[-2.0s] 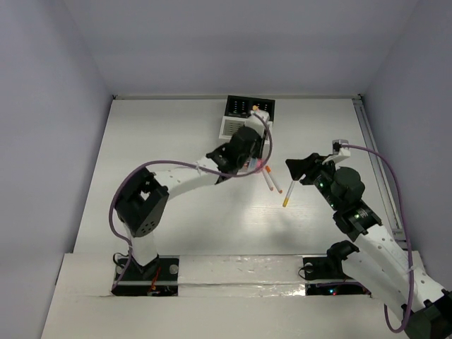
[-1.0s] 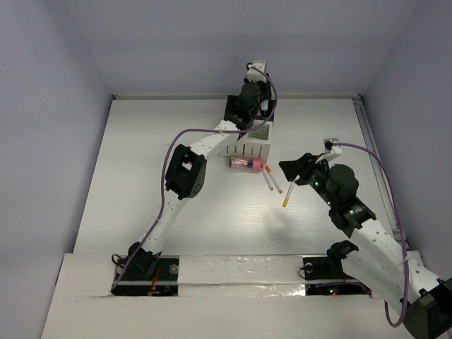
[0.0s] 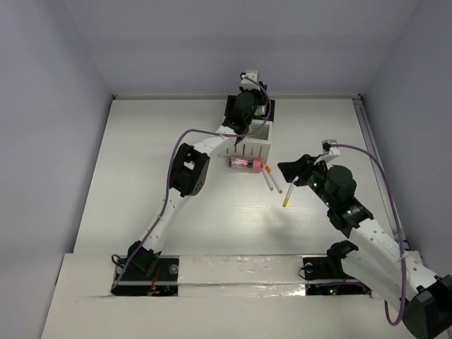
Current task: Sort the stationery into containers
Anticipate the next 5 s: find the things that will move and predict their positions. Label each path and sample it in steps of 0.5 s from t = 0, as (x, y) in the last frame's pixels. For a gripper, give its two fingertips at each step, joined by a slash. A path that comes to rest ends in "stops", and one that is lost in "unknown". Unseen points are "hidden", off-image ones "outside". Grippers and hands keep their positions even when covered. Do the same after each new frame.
white marker with yellow cap: (289, 193) (289, 193) (289, 193) (289, 193) (289, 193) (289, 191) (288, 190) (292, 165) (264, 115) stops
robot's left gripper: (260, 84)/(264, 85) (254, 89)/(269, 91) (257, 91)/(270, 93) (280, 169)/(291, 175) (285, 178)/(296, 185) (290, 180)/(298, 184) (295, 182)/(296, 183) (297, 156)/(299, 157) (267, 100)/(269, 100) stops
robot's right gripper: (278, 163)/(287, 163) (279, 162)/(288, 162) (291, 160)/(301, 161) (320, 157)/(330, 159) (320, 157)/(330, 160) (320, 157)/(330, 160) (320, 157)/(330, 160) (322, 157)/(331, 160) (318, 157)/(328, 160) (313, 158)/(323, 160) (312, 157)/(322, 159)

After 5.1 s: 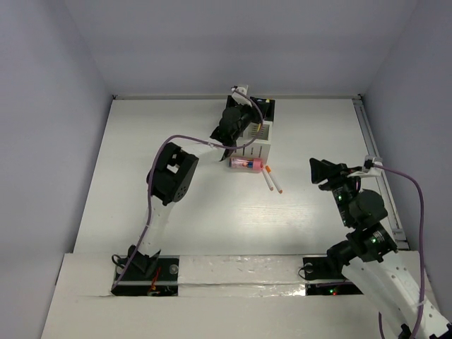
white marker with yellow cap: (263, 116) (254, 132) (254, 132) (254, 132) (254, 132) (254, 132) (254, 132) (254, 132) (254, 132) (254, 132) hidden
white marker with pink cap: (267, 178) (267, 178) (267, 178) (267, 178) hidden hidden hidden hidden hidden (258, 116) (261, 115)
robot's left gripper: (266, 102)/(268, 102) (252, 99)/(265, 101) (265, 154)/(273, 155) (261, 173)/(270, 175) (263, 173)/(268, 174) (264, 174)/(267, 175) (264, 174)/(266, 174) (263, 177)/(265, 178) (269, 158)/(271, 158) (257, 113)/(259, 113) (260, 111)/(263, 111)

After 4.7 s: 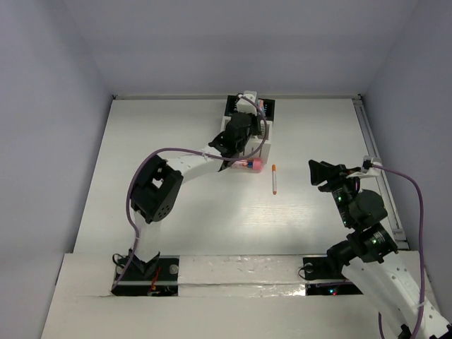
white marker with pink cap: (260, 117) (261, 114) (261, 115) hidden hidden (255, 131) (255, 131) (255, 131) (255, 131) hidden hidden
white marker with orange cap: (274, 179) (274, 179) (274, 179) (274, 179) (274, 179) (274, 179) hidden hidden hidden (261, 121) (262, 120)
robot's left gripper: (258, 115)/(260, 115) (260, 109)/(262, 110) (260, 114)/(262, 114) (254, 118)/(261, 120) (259, 109)/(267, 110) (274, 166)/(283, 169) (274, 169)/(282, 171) (274, 169)/(277, 170) (273, 173)/(275, 173) (265, 114)/(267, 114) (261, 109)/(263, 109)

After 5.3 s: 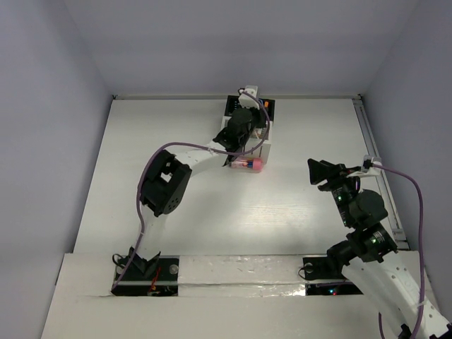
white marker with orange cap: (263, 119) (261, 122) (259, 126) (255, 130) stops
robot's left gripper: (264, 107)/(266, 107) (264, 108)/(266, 109) (257, 113)/(267, 115) (243, 92)/(262, 95) (223, 141)/(240, 143) (215, 175)/(230, 178) (215, 175)/(230, 179) (214, 175)/(228, 179) stops
robot's right gripper: (309, 158)/(320, 160) (308, 158)/(318, 160) (307, 158)/(317, 160) (293, 161)/(304, 162) (277, 165)/(286, 168) (265, 173)/(276, 180) (254, 162)/(264, 169) (249, 159)/(256, 166) (249, 163)/(253, 167) (253, 164)/(256, 165) (256, 163)/(256, 163)

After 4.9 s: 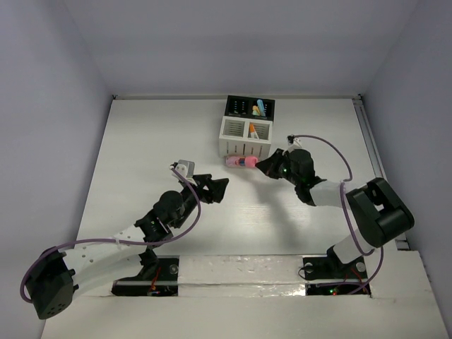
clear pen tube with pink cap: (242, 162) (232, 165) (232, 163) (232, 163) (231, 164) (227, 166) (224, 163) (222, 148) (232, 143) (241, 134) (241, 132)
robot's left gripper: (211, 174)/(227, 178) (209, 172)/(225, 176) (203, 172)/(219, 174) (200, 172)/(215, 174) (201, 173)/(216, 175) (201, 173)/(216, 175) (201, 172)/(216, 175) (196, 171)/(212, 174) (190, 171)/(205, 173) stops
robot's right gripper: (257, 164)/(257, 164) (253, 162)/(253, 162) (232, 165)/(243, 162) (231, 165)/(243, 159) (228, 171)/(240, 164) (224, 182)/(237, 175) (222, 177)/(232, 173) (225, 168)/(234, 163) (228, 146)/(238, 140) (244, 140)/(254, 135) (243, 140)/(252, 135)

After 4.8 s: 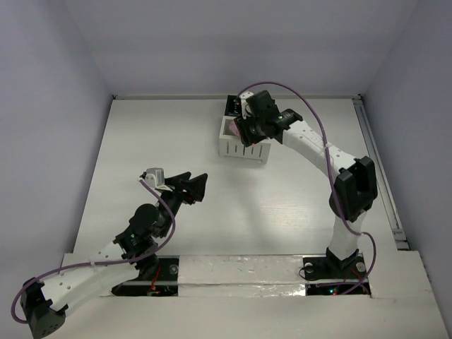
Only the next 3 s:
clear pen tube with pink cap: (242, 133) (241, 131) (239, 130) (235, 130) stops
robot's left gripper: (190, 172)/(205, 173) (191, 172)/(205, 173) (191, 172)/(205, 173) (191, 172)/(206, 173) (192, 172)/(207, 174) (195, 169)/(211, 170) (180, 155)/(203, 155)
robot's right gripper: (243, 141)/(253, 137) (243, 136)/(252, 131) (243, 137)/(253, 130) (240, 134)/(253, 126) (253, 132)/(274, 125) (313, 139)/(335, 139) (314, 145)/(336, 146)

